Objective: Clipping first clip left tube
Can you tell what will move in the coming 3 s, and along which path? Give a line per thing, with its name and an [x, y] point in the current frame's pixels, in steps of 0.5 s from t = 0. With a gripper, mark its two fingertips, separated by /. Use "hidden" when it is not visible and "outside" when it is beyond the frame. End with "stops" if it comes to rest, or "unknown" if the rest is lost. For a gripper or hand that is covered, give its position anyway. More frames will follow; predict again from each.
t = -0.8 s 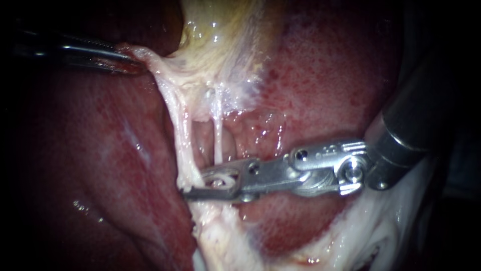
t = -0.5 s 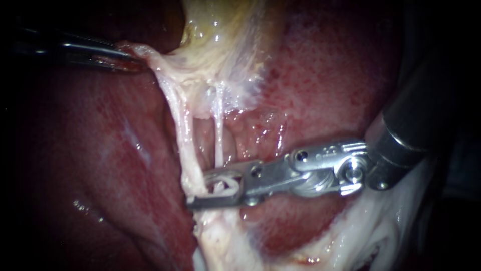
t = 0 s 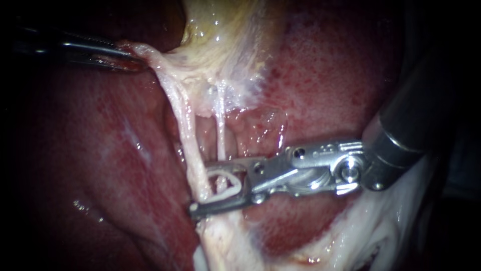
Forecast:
white surgical clip: [216, 186] [213, 196] [213, 201] [209, 200] [199, 202] [194, 204] [189, 207]
right gripper: [190, 212]/[192, 171] [189, 221]/[191, 184] [189, 225]/[190, 190] [185, 223]/[184, 189] [173, 224]/[171, 194] [167, 222]/[166, 200] [161, 220]/[160, 206]

